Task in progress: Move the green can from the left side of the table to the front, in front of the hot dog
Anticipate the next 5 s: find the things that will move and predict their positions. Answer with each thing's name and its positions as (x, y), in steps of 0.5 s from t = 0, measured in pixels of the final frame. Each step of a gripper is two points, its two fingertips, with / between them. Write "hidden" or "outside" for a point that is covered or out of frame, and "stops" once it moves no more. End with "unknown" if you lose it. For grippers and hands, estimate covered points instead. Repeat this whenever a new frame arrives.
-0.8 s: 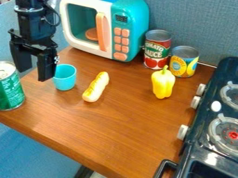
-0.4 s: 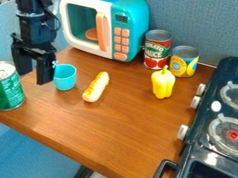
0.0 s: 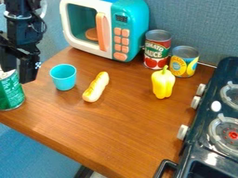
green can: (5, 86) (5, 86) (5, 86) (5, 86) (8, 88) (14, 93) (20, 98) (60, 109) (88, 118) (101, 125) (104, 127)
black robot gripper: (9, 71)/(27, 82) (3, 64)/(11, 74) (0, 61)/(2, 70) (0, 61)/(3, 69) (0, 63)/(3, 71) (0, 71)/(10, 79) (0, 79)/(17, 87) (42, 90)/(60, 97) (73, 98)/(91, 105) (87, 102)/(106, 110) (90, 102)/(112, 111)

